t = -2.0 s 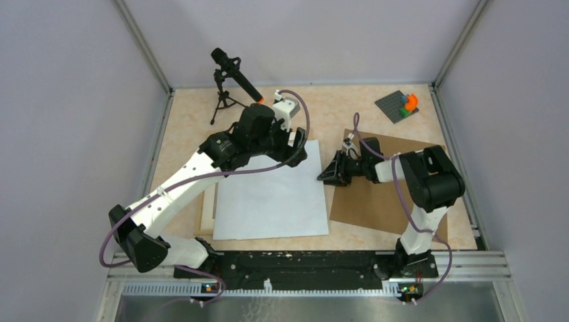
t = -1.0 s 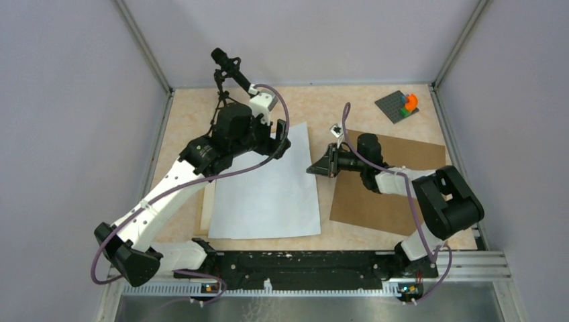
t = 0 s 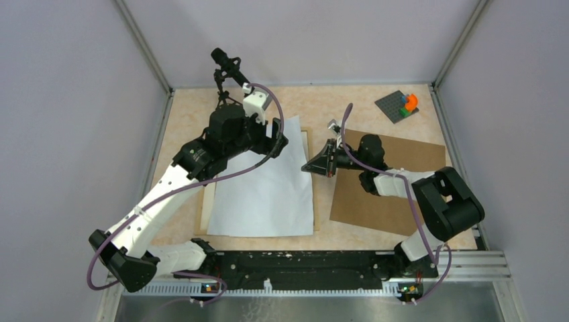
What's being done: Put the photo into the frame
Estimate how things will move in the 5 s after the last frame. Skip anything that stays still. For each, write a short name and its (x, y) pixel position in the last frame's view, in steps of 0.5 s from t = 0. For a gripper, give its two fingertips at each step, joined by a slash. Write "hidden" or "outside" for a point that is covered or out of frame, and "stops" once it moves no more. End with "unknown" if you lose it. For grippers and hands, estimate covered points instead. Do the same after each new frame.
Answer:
robot's right gripper: (301, 167)/(301, 167) (298, 170)/(298, 170) (292, 156)/(292, 156) (299, 154)/(299, 154) (303, 154)/(303, 154) (292, 159)/(296, 161) (294, 170)/(297, 171) (296, 167)/(296, 167) (293, 158)/(293, 158) (293, 151)/(293, 151) (287, 152)/(287, 152)

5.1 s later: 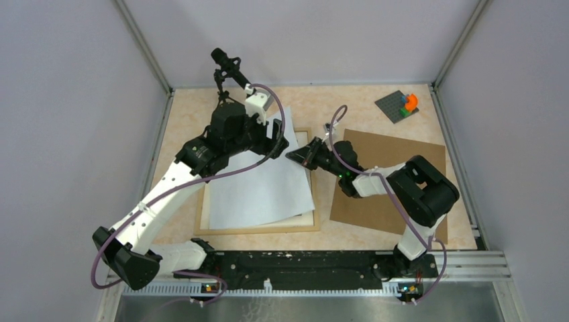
robot's left gripper: (267, 134)/(287, 142) (266, 133)/(286, 142) (266, 134)/(286, 142) (266, 134)/(286, 142) (266, 133)/(286, 142) (266, 138)/(286, 146) (290, 169)/(306, 171) (341, 183)/(360, 185) (340, 179)/(361, 181) (339, 178)/(360, 180) (333, 175)/(355, 178)
robot's right gripper: (286, 154)/(286, 154) (284, 174)/(289, 175) (282, 173)/(282, 173) (283, 173)/(283, 173) (281, 175)/(296, 179) (294, 172)/(314, 172) (342, 152)/(363, 157) (429, 175)/(445, 196) (442, 182)/(453, 206) stops

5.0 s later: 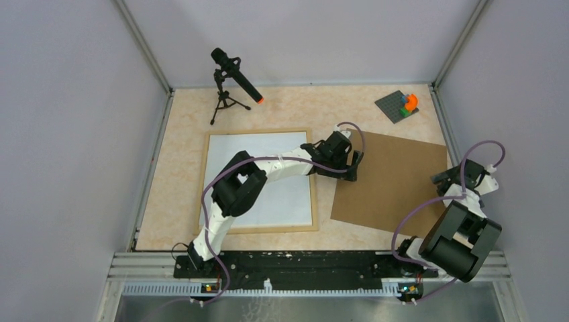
brown backing board: (392, 183) (392, 183) (389, 181) (365, 175) (333, 176) (307, 178) (294, 179) (290, 175) (279, 172) (268, 172) (260, 174)
robot's left gripper: (333, 175)/(355, 178) (339, 179)/(358, 176) (338, 179)/(356, 173) (320, 173)/(336, 165) (266, 185)/(284, 174) (242, 179)/(260, 169) (252, 184)/(269, 175) (253, 187)/(269, 177) (213, 154)/(233, 144) (194, 183)/(206, 164) (198, 186)/(209, 167)
robot's right gripper: (440, 185)/(452, 209) (437, 178)/(449, 200) (434, 174)/(447, 195) (408, 167)/(423, 186) (355, 166)/(372, 180) (343, 183)/(362, 189) (333, 182)/(340, 188) (320, 179)/(321, 182) (313, 176)/(313, 176) (297, 173)/(297, 173) (290, 178)/(290, 178)

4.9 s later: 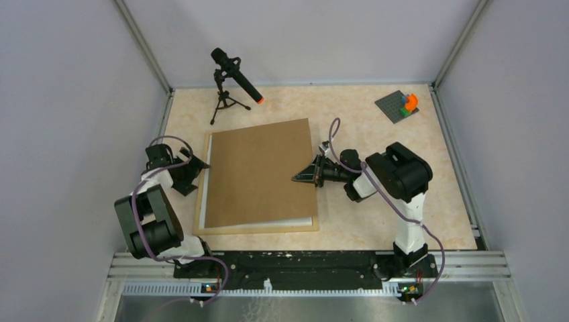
brown backing board: (260, 173) (257, 175) (256, 176) (257, 177) (258, 169) (258, 170) (264, 163) (269, 157) (271, 152) (269, 148) (267, 156)
robot's left gripper: (197, 185)/(209, 167) (199, 186)/(210, 168) (199, 186)/(210, 168) (199, 186)/(210, 168) (198, 174)/(211, 158) (203, 178)/(216, 162) (205, 170)/(212, 158) (214, 159)/(215, 156) (215, 152)/(217, 149) (228, 151)/(229, 150) (229, 156)/(229, 156)
robot's right gripper: (291, 178)/(291, 178) (288, 180)/(288, 180) (288, 182)/(288, 182) (287, 181)/(287, 181) (291, 174)/(291, 174) (292, 175)/(292, 175) (297, 172)/(297, 172) (305, 167)/(305, 167) (307, 164)/(307, 164) (307, 161)/(307, 161) (303, 171)/(304, 176)

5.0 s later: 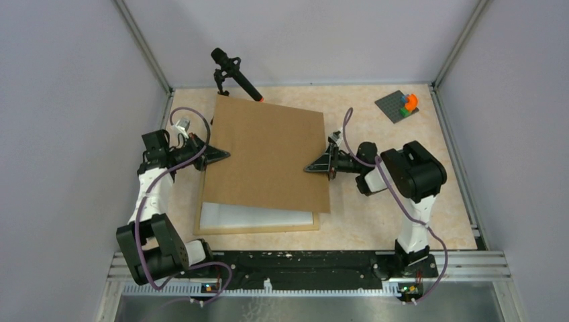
white photo sheet: (257, 180) (257, 180) (257, 180) (257, 180) (256, 180) (255, 180) (254, 180) (254, 180) (267, 178) (276, 177) (280, 175)
wooden picture frame: (258, 181) (258, 181) (258, 181) (257, 181) (256, 180) (255, 180) (254, 180) (254, 180) (267, 178) (276, 177) (280, 175)
brown backing board: (268, 156) (261, 165) (258, 167) (257, 167) (256, 163) (253, 150) (240, 146) (239, 147) (257, 156) (271, 163) (277, 164)
robot's left gripper: (230, 154)/(230, 154) (226, 159)/(226, 159) (225, 160)/(225, 160) (222, 161)/(222, 161) (222, 161)/(222, 161) (223, 148)/(223, 148) (212, 142)/(212, 142) (211, 145)/(211, 145) (218, 144)/(218, 144) (237, 158)/(237, 158) (241, 160)/(241, 160)
robot's right gripper: (304, 168)/(304, 171) (310, 175)/(320, 177) (314, 185)/(325, 186) (311, 184)/(321, 184) (311, 180)/(319, 181) (310, 178)/(320, 179) (312, 179)/(323, 179) (307, 184)/(318, 183) (315, 180)/(316, 180) (338, 177)/(339, 178) (338, 178)/(339, 178)

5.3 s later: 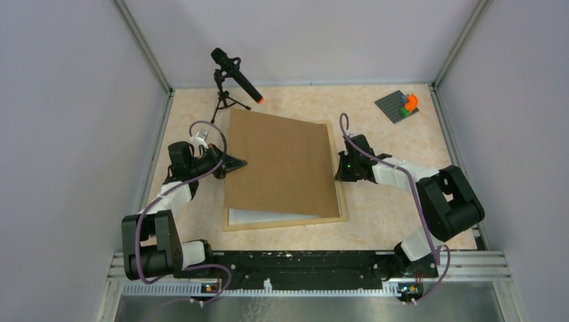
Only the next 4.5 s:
robot's left gripper: (247, 162)/(247, 162) (247, 163)/(247, 163) (246, 164)/(246, 164) (245, 166)/(245, 166) (245, 165)/(245, 165) (244, 166)/(244, 166) (247, 167)/(247, 167) (246, 168)/(249, 165) (238, 167)/(253, 161) (231, 169)/(253, 164)

